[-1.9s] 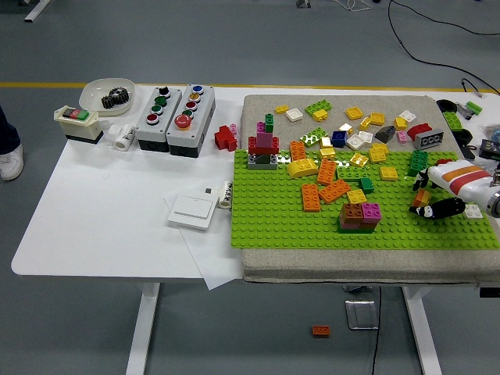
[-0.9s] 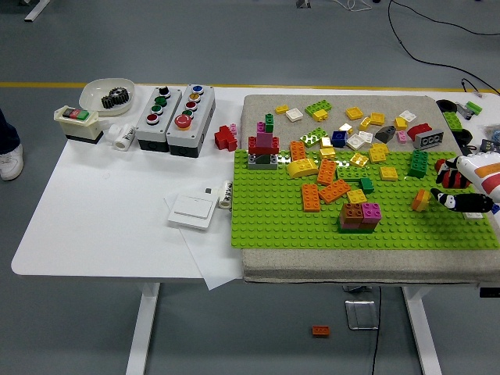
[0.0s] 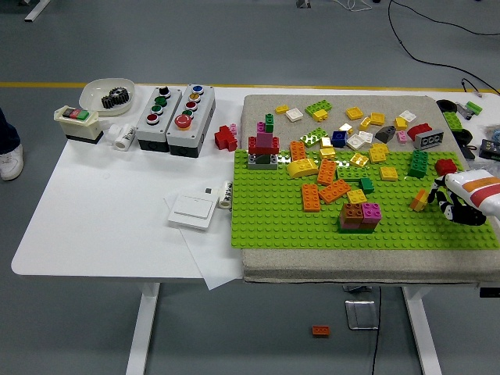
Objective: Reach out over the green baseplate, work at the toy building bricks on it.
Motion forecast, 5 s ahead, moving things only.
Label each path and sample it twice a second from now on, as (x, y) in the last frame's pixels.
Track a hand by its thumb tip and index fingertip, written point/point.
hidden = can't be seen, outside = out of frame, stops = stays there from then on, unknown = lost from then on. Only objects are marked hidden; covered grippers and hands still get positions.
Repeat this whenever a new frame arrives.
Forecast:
yellow and orange toy brick: (420, 201) (415, 200) (414, 201) (414, 201) (414, 199) (413, 197) (411, 195) (410, 195) (410, 195) (414, 192) (414, 198)
white five-fingered robot hand: (437, 192)/(429, 202) (427, 187)/(418, 196) (424, 187)/(415, 195) (427, 193)/(417, 200) (427, 193)/(419, 200) (427, 192)/(419, 198) (422, 187)/(415, 193) (419, 185)/(410, 188) (418, 184)/(408, 185) (416, 172)/(405, 179) (420, 175)/(410, 172)
human hand, with bead bracelet on the left: outside outside outside outside outside (84, 78)/(80, 84) (133, 40)/(129, 46) (148, 35)/(144, 40) (153, 33)/(149, 39) (154, 35)/(150, 41) (155, 39)/(150, 45)
human hand, with black watch on the right: outside outside outside (48, 9)/(53, 14) (167, 26)/(172, 33) (280, 58)/(288, 68) (363, 141)/(381, 149) (392, 161)/(409, 162) (399, 184)/(421, 178) (403, 194)/(426, 185) (402, 171)/(428, 163)

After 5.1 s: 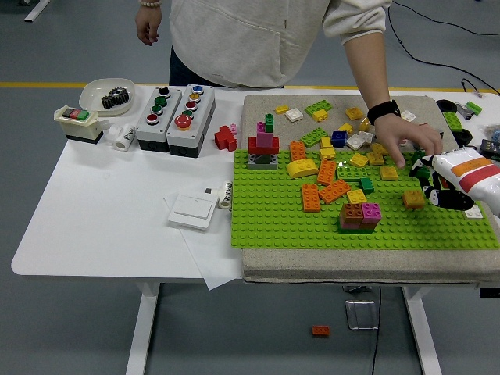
white five-fingered robot hand: (421, 177)/(411, 170) (410, 216)/(405, 177) (407, 210)/(407, 177) (406, 206)/(410, 180) (408, 205)/(413, 182) (410, 207)/(415, 184) (409, 208)/(413, 187) stops
human hand, with black watch on the right: (402, 166)/(428, 157) (248, 59)/(256, 62) (166, 57)/(172, 57) (70, 56)/(75, 53) outside outside outside outside outside outside outside

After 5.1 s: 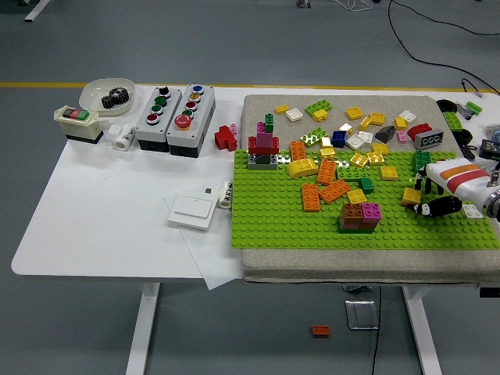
yellow and orange toy brick: (411, 198) (409, 197) (407, 189) (396, 184) (373, 198) (364, 205) stops
white five-fingered robot hand: (407, 205)/(416, 189) (406, 205)/(416, 188) (403, 198)/(413, 181) (393, 193)/(402, 174) (372, 209)/(377, 188) (363, 215)/(367, 193) (364, 217)/(367, 195) (364, 218)/(368, 196) (365, 217)/(367, 194) (367, 218)/(362, 191) (369, 224)/(356, 187)
human hand, with black watch on the right: outside outside outside outside outside outside outside outside outside (61, 11)/(64, 15) (130, 14)/(134, 18)

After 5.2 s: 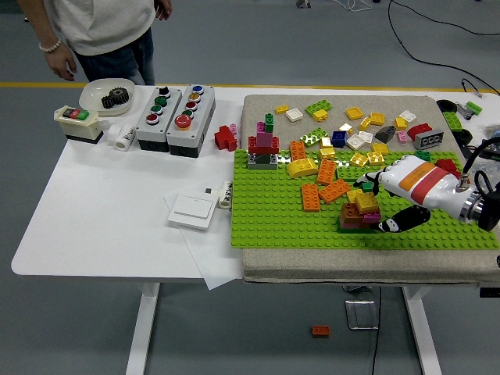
white five-fingered robot hand: (370, 227)/(354, 185) (376, 210)/(364, 163) (372, 220)/(367, 185) (367, 230)/(365, 203) (365, 234)/(364, 209) (365, 236)/(364, 213) (365, 236)/(364, 213) (366, 239)/(365, 218) (367, 241)/(367, 221) (368, 242)/(367, 222) (366, 237)/(365, 217)
human hand, with bead bracelet on the left: (75, 71)/(73, 80) (127, 80)/(121, 87) (127, 47)/(124, 52) (119, 6)/(116, 9) outside outside outside outside outside outside outside

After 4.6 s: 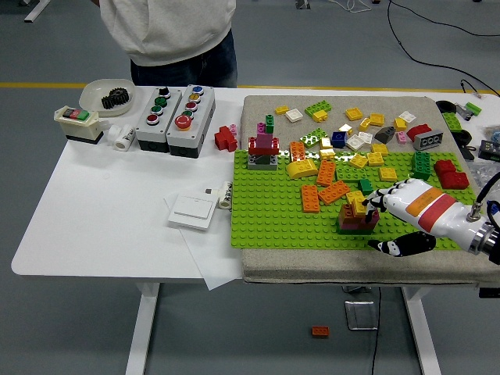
white five-fingered robot hand: (368, 242)/(367, 223) (366, 236)/(365, 216) (360, 235)/(358, 212) (356, 234)/(353, 211) (355, 236)/(353, 213) (355, 239)/(351, 215) (353, 241)/(349, 217) (349, 242)/(345, 217) (348, 236)/(343, 210) (355, 232)/(350, 206) (358, 229)/(352, 200)
human hand, with black watch on the right: outside outside outside outside outside outside outside outside (317, 85)/(323, 97) (330, 124)/(343, 137) (323, 133)/(340, 148)

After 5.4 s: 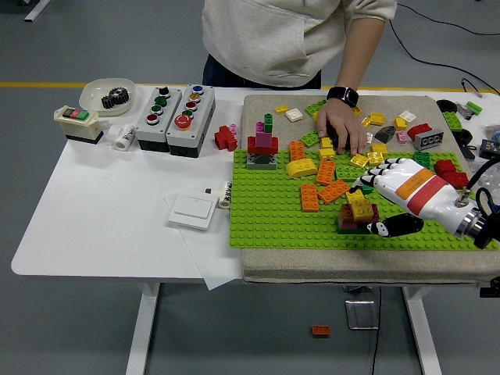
white five-fingered robot hand: (358, 225)/(350, 191) (357, 220)/(345, 175) (358, 220)/(346, 173) (359, 222)/(347, 173) (359, 231)/(345, 180) (359, 241)/(344, 188) (358, 255)/(344, 205) (359, 257)/(346, 210) stops

